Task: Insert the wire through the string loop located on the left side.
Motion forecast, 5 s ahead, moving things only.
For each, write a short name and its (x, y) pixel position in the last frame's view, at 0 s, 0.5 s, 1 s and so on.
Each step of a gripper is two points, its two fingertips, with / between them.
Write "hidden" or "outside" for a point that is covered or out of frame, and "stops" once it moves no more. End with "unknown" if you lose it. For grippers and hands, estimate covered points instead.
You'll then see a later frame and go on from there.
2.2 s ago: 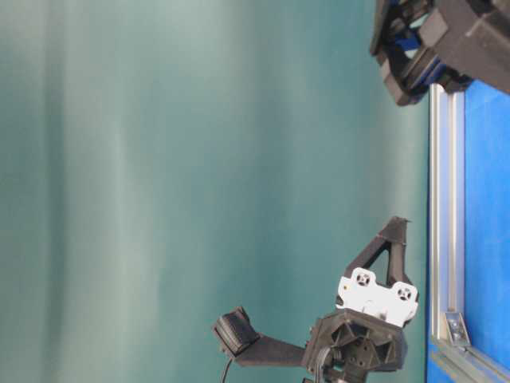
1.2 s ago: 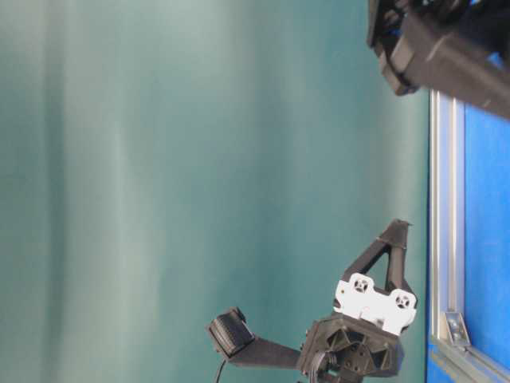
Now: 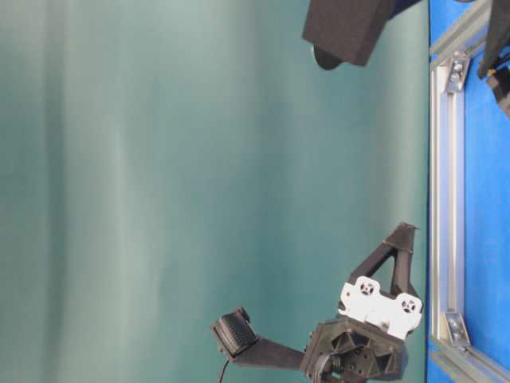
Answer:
black USB wire: hidden hidden hidden hidden hidden hidden hidden hidden (493, 215) (492, 213) (497, 243)
right gripper: outside outside outside outside outside outside outside outside (488, 186)/(479, 195) (486, 185)/(477, 195) (494, 212)/(486, 221)

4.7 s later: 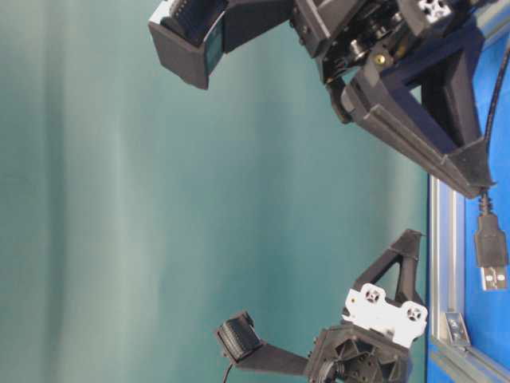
black USB wire: (491, 211) (502, 265) hidden hidden hidden hidden hidden hidden hidden hidden hidden
left gripper: (418, 233)/(412, 231) (419, 234)/(413, 231) (421, 236)/(415, 233) (422, 237)/(416, 235) (422, 237)/(416, 235) (422, 237)/(416, 235) (422, 237)/(416, 235) (422, 237)/(416, 235) (422, 237)/(416, 235) (420, 260)/(414, 258) outside
right gripper: (484, 184)/(476, 194) (501, 231)/(493, 240) (508, 278)/(503, 286) (508, 297)/(506, 306) (508, 297)/(506, 306) (508, 297)/(506, 306) (508, 297)/(506, 306) outside outside outside outside

